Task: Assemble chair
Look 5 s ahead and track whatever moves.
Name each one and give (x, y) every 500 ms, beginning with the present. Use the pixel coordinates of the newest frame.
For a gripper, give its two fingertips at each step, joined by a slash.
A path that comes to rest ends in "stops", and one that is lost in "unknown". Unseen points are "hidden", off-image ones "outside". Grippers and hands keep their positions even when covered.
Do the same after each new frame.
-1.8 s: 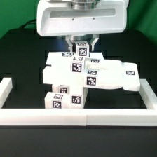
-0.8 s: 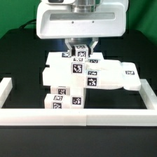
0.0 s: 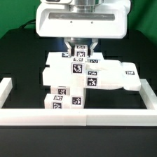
gripper: (75, 54)/(86, 54) (76, 53)/(87, 55) (79, 53)/(87, 56) (80, 53)/(88, 57) (73, 52)/(95, 58) (69, 53)/(95, 56) (67, 55)/(93, 55) (74, 55)/(86, 55) (74, 55)/(86, 56) (77, 54)/(86, 57) (77, 54)/(87, 58)

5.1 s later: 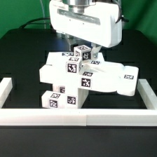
gripper: (77, 53)/(88, 57) (71, 53)/(96, 57) (69, 55)/(96, 55) (69, 56)/(95, 55) (76, 56)/(87, 55) (74, 55)/(85, 56) (76, 55)/(85, 58) (75, 54)/(86, 59) (70, 54)/(94, 59) (71, 56)/(98, 57) (68, 58)/(94, 56)

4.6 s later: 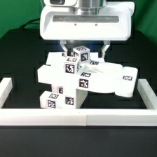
white cube nut with markers: (81, 54) (81, 54) (81, 54) (79, 55) (78, 55) stops
gripper: (71, 57)/(98, 57) (68, 59)/(93, 56) (74, 58)/(87, 56) (74, 57)/(85, 58) (75, 57)/(84, 59) (75, 57)/(82, 60) (68, 56)/(89, 61) (65, 57)/(92, 59) (65, 59)/(91, 57) (68, 60)/(87, 57) (72, 59)/(82, 58)

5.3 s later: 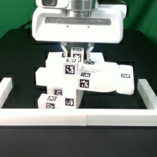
white chair assembly with markers: (79, 80) (80, 81) (80, 81) (80, 81) (80, 81) (80, 81) (80, 81) (79, 81) (76, 81) (73, 80) (70, 80)
gripper: (71, 58)/(82, 59) (73, 58)/(82, 60) (72, 57)/(83, 61) (65, 57)/(89, 61) (65, 59)/(92, 59) (64, 60)/(89, 58) (68, 61)/(83, 58) (70, 60)/(80, 59) (71, 59)/(81, 60) (72, 58)/(82, 61) (74, 58)/(83, 61)

